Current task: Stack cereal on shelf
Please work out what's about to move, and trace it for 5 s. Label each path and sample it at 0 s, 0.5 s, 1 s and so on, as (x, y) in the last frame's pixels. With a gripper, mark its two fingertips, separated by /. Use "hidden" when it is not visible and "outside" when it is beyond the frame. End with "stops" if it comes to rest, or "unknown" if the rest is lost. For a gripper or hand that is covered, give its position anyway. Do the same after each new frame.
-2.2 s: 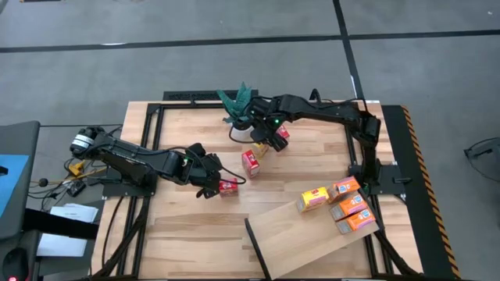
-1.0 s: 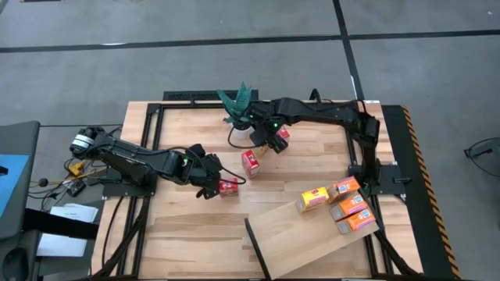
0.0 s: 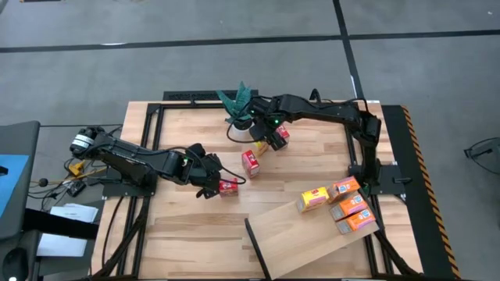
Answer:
yellow cereal box: (259, 145) (259, 145) (259, 145) (259, 145) (260, 145) (259, 141) (257, 140) (256, 146) (255, 153) (254, 157) (253, 157)
robot's left gripper: (212, 159)/(219, 178) (212, 159)/(219, 177) (211, 158)/(219, 177) (210, 161)/(218, 179) (211, 162)/(219, 180) (220, 155)/(227, 175) (234, 140)/(243, 161) (244, 138)/(252, 159) (253, 144)/(260, 165) (256, 146)/(263, 163) (258, 149)/(263, 161)
robot's right gripper: (263, 140)/(256, 129) (261, 139)/(255, 128) (262, 141)/(255, 130) (264, 142)/(257, 131) (265, 141)/(260, 134) (262, 135)/(259, 129) (263, 134)/(260, 127) (268, 143)/(265, 136) (263, 153)/(260, 145) stops

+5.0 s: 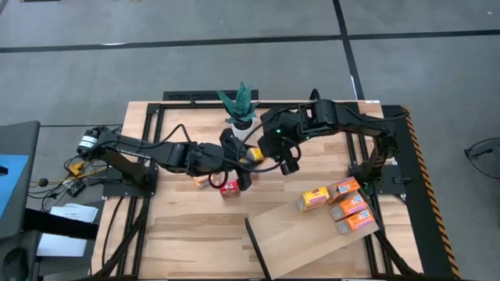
yellow cereal box: (253, 157) (268, 177) (282, 197) (297, 217) (311, 221) (323, 223) (323, 219) (322, 224) stops
robot's left gripper: (258, 149)/(263, 161) (259, 151)/(263, 160) (267, 170)/(270, 181) (296, 211)/(298, 223) (307, 232)/(312, 244) (323, 213)/(327, 224) (321, 212)/(325, 223) (322, 216)/(326, 231) (324, 218)/(328, 236) (316, 218)/(320, 237) (297, 208)/(304, 229)
robot's right gripper: (264, 155)/(260, 145) (269, 154)/(265, 141) (306, 148)/(303, 134) (337, 156)/(332, 145) (344, 181)/(338, 171) (360, 197)/(352, 187) (363, 200)/(355, 190) (363, 200)/(355, 190) (364, 201)/(355, 190) (364, 202)/(358, 193) (354, 251)/(349, 240)

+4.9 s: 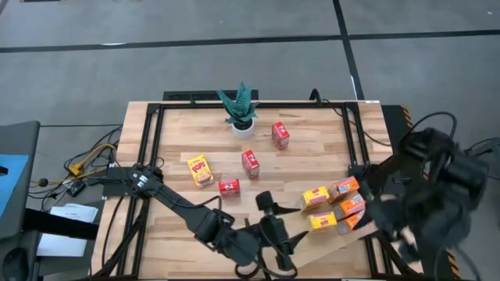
robot's left gripper: (302, 210)/(309, 230) (285, 214)/(293, 235) (279, 215)/(289, 237) (291, 217)/(300, 241) (296, 216)/(303, 242) (294, 213)/(301, 240) (292, 211)/(298, 238) (287, 210)/(293, 235) (283, 221)/(286, 247) (282, 225)/(285, 250) (279, 228)/(282, 253)
robot's right gripper: (358, 241)/(353, 230) (343, 265)/(340, 255) (341, 261)/(337, 251) (347, 260)/(344, 250) (351, 254)/(347, 245) (352, 249)/(347, 240) (352, 247)/(346, 239) (350, 251)/(344, 242) (339, 250)/(334, 242) (332, 234)/(329, 228) (336, 229)/(334, 223)

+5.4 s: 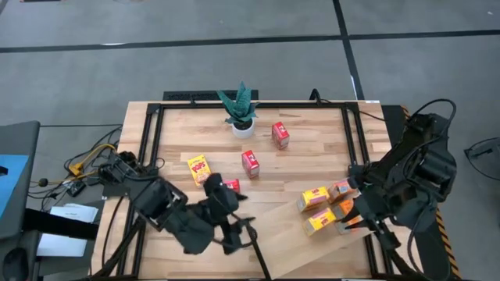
robot's left gripper: (249, 199)/(255, 219) (221, 177)/(226, 199) (188, 138)/(198, 158) (182, 149)/(192, 161) (190, 158)/(199, 165) (201, 169)/(202, 170) (202, 179)/(202, 179) (199, 189)/(199, 189) (198, 191)/(198, 191) (195, 199)/(196, 199) (195, 225)/(198, 235)
robot's right gripper: (345, 229)/(342, 222) (348, 222)/(343, 207) (358, 203)/(351, 189) (352, 187)/(349, 174) (342, 171)/(342, 160) (337, 170)/(337, 162) (337, 170)/(338, 161) (337, 170)/(338, 161) (337, 170)/(338, 161) (336, 171)/(337, 162) (334, 174)/(335, 166)

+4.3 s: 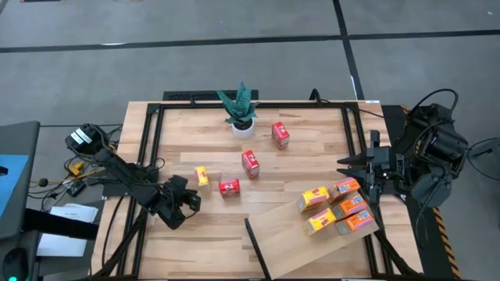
yellow cereal box: (202, 179) (200, 179) (200, 180) (200, 180) (200, 180) (200, 179) (201, 179) (202, 179) (202, 178) (207, 178) (224, 190)
robot's left gripper: (198, 192)/(198, 192) (193, 216)/(197, 221) (192, 223)/(191, 236) (206, 176)/(204, 196) (207, 178)/(197, 195) (207, 172)/(195, 186) (206, 172)/(193, 184) (208, 172)/(195, 181) (205, 173)/(197, 180) (207, 173)/(202, 180) (207, 185)/(205, 193)

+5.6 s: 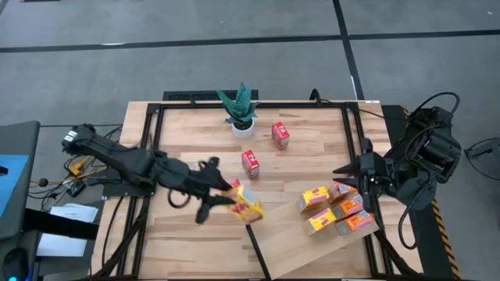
yellow cereal box: (244, 204) (260, 215) (276, 226) (289, 235) (291, 237) (293, 240) (300, 240) (300, 241) (300, 241) (302, 241) (305, 242)
robot's left gripper: (238, 192)/(237, 202) (269, 209)/(269, 220) (287, 228)/(287, 240) (285, 226)/(287, 237) (288, 232)/(290, 242) (293, 233)/(294, 245) (295, 231)/(296, 250) (292, 230)/(294, 250) (281, 227)/(283, 240) (282, 240)/(282, 240) (293, 246)/(293, 246)
robot's right gripper: (333, 180)/(333, 172) (335, 187)/(335, 179) (334, 192)/(333, 184) (333, 194)/(332, 186) (333, 196)/(332, 188) (333, 197)/(332, 188) (334, 211)/(329, 191) (319, 242)/(312, 221) (327, 246)/(320, 226) (328, 246)/(324, 233) (331, 248)/(327, 239)

